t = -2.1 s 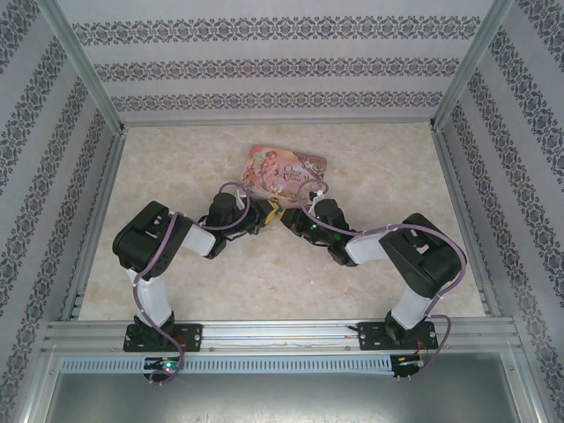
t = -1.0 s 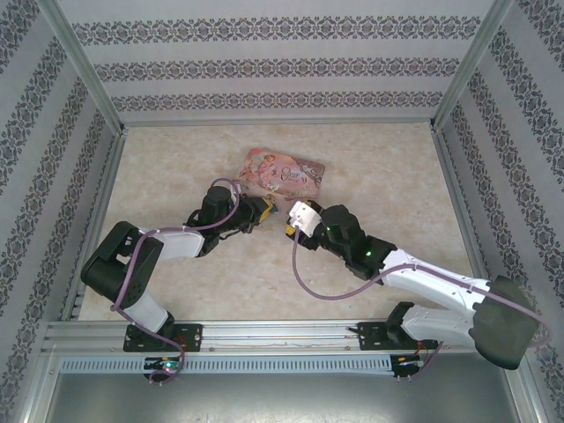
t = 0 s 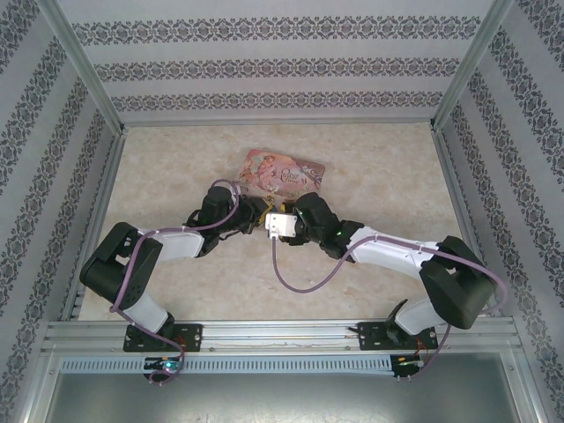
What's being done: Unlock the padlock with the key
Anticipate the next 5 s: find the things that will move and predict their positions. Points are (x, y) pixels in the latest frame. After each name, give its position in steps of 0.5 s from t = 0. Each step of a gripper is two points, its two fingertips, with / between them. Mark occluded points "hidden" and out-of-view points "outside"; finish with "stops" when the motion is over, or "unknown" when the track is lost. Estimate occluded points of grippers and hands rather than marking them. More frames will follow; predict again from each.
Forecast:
small blue padlock: (273, 208) (272, 207) (272, 207) hidden hidden hidden hidden (273, 214) (275, 215) (283, 217) (289, 218)
small silver key: hidden hidden hidden hidden hidden hidden hidden hidden (280, 222) (288, 224) (297, 223)
robot's left gripper: (270, 209)/(270, 207) (271, 210)/(272, 208) (271, 210)/(272, 207) (271, 209)/(272, 206) (270, 208)/(271, 206) (270, 208)/(271, 206) (270, 210)/(271, 207) (270, 217)/(272, 214) (270, 218)/(272, 211) (247, 207)/(254, 199) (220, 201)/(231, 194)
robot's right gripper: (281, 227)/(283, 210) (278, 220)/(279, 210) (277, 219)/(278, 213) (276, 215)/(277, 213) (276, 214)/(276, 214) (275, 214)/(275, 214) (275, 216)/(275, 216) (276, 223)/(276, 223) (278, 224)/(278, 224) (287, 226)/(287, 226) (296, 226)/(296, 226)

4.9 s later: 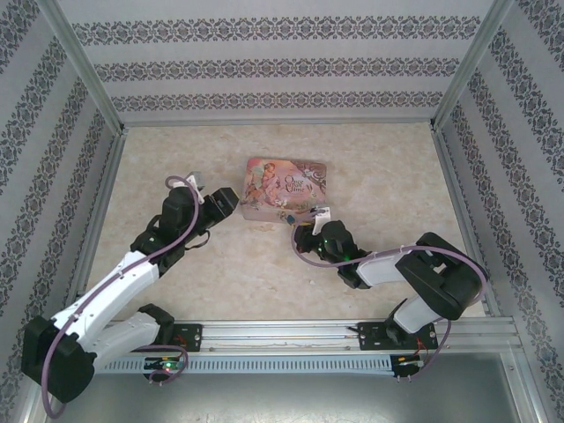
small silver key: (297, 223) (298, 224) (299, 225) (295, 227) (289, 229) (280, 226) (280, 226) (280, 226) (280, 226) (282, 225) (284, 224)
robot's left gripper: (225, 201)/(235, 194) (216, 202)/(228, 195) (216, 202)/(228, 195) (215, 202)/(227, 195) (213, 201)/(226, 194) (204, 202)/(221, 194) (198, 199)/(220, 189) (217, 192)/(237, 181) (239, 195)/(254, 186) (247, 206)/(258, 199) (249, 216)/(260, 209)
robot's right gripper: (294, 225)/(294, 225) (300, 222)/(300, 222) (300, 225)/(300, 225) (298, 230)/(298, 230) (299, 231)/(301, 233) (303, 224)/(312, 228) (310, 214)/(332, 222) (309, 212)/(329, 220) (301, 208)/(318, 216) (300, 197)/(316, 204) (300, 192)/(317, 196)

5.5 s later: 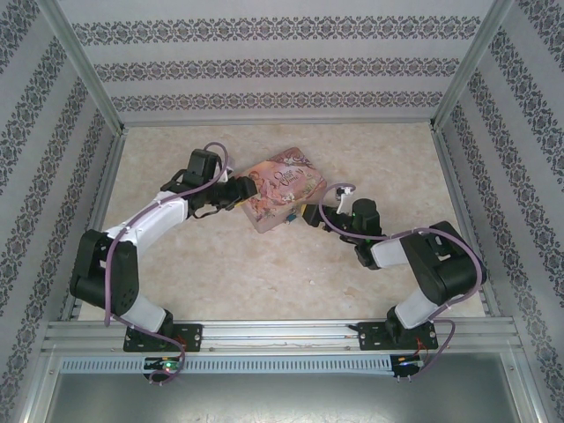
robot's left gripper: (248, 198)/(257, 192) (268, 190)/(276, 185) (272, 194)/(280, 190) stops
robot's right gripper: (304, 206)/(318, 208) (294, 207)/(306, 209) (289, 209)/(300, 210) (285, 210)/(296, 210) (286, 212)/(294, 211) (288, 214)/(293, 214) (290, 215)/(291, 215) (292, 217)/(292, 217) (295, 216)/(295, 216) stops

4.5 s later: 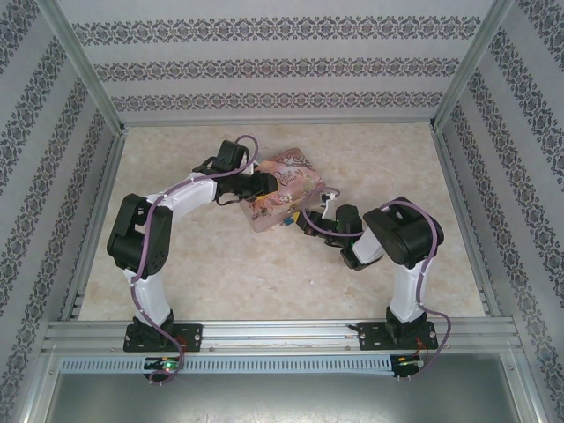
small blue padlock: (289, 219) (291, 217) (292, 215) (295, 212) (299, 210) (303, 208) (307, 207) (312, 211) (316, 229) (317, 250) (312, 265)
small silver key: (283, 225) (285, 222) (287, 220) (290, 217) (294, 214) (298, 213) (302, 212) (307, 217) (311, 236) (313, 259) (310, 275)
robot's left gripper: (270, 194)/(278, 190) (270, 194)/(278, 190) (270, 194)/(278, 190) (270, 194)/(278, 190) (270, 193)/(279, 189) (264, 194)/(275, 189) (241, 192)/(255, 190) (213, 196)/(239, 199) (203, 213)/(230, 231) (209, 226)/(232, 251) (210, 226)/(232, 253)
robot's right gripper: (296, 214)/(296, 214) (296, 213)/(296, 213) (299, 209)/(299, 209) (302, 207)/(302, 207) (308, 204)/(308, 204) (314, 203)/(314, 203) (316, 202)/(316, 202) (319, 205)/(319, 205) (320, 224)/(320, 224) (321, 244)/(321, 244) (315, 260)/(315, 260)

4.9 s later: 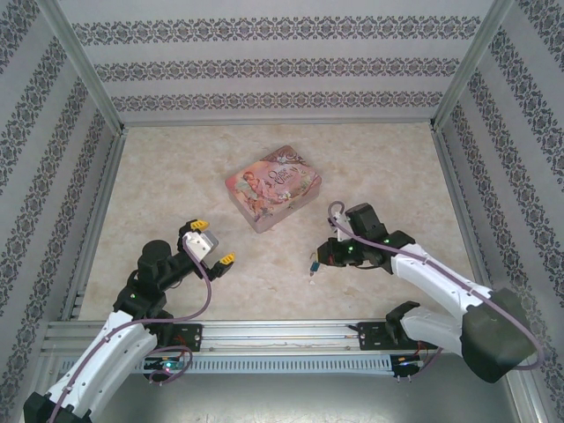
small blue padlock: (314, 264) (306, 267) (302, 268) stops
small silver key: (311, 274) (304, 277) (301, 278) stops
robot's left gripper: (210, 226)/(232, 253) (210, 226)/(232, 253) (210, 226)/(232, 253) (211, 227)/(232, 255) (211, 228)/(232, 255) (211, 228)/(232, 256) (211, 229)/(232, 256) (210, 228)/(231, 255) (209, 228)/(230, 255) (204, 226)/(228, 251) (182, 209)/(214, 220)
robot's right gripper: (316, 258)/(316, 258) (308, 260)/(308, 260) (302, 262)/(302, 262) (300, 263)/(300, 263) (300, 265)/(300, 265) (299, 263)/(299, 263) (295, 260)/(305, 258) (297, 244)/(321, 240) (303, 234)/(328, 229) (312, 219)/(338, 214) (334, 195)/(360, 197)

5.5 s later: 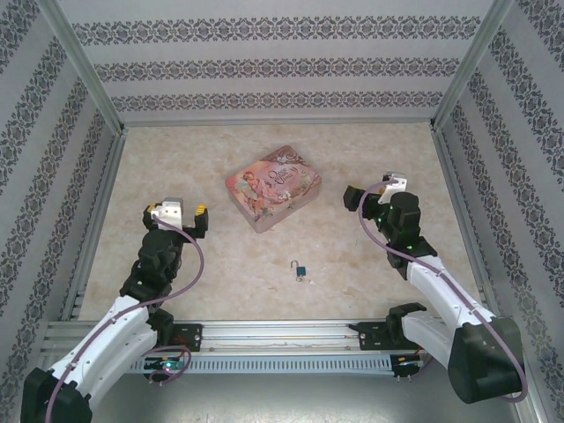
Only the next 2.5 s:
robot's left gripper: (163, 203)/(198, 205) (161, 206)/(196, 206) (163, 207)/(196, 208) (167, 205)/(198, 206) (169, 203)/(200, 205) (167, 193)/(197, 194)
robot's right gripper: (351, 186)/(379, 191) (362, 189)/(394, 189) (369, 184)/(401, 185) (369, 187)/(401, 188) (363, 193)/(393, 192) (365, 189)/(395, 190)

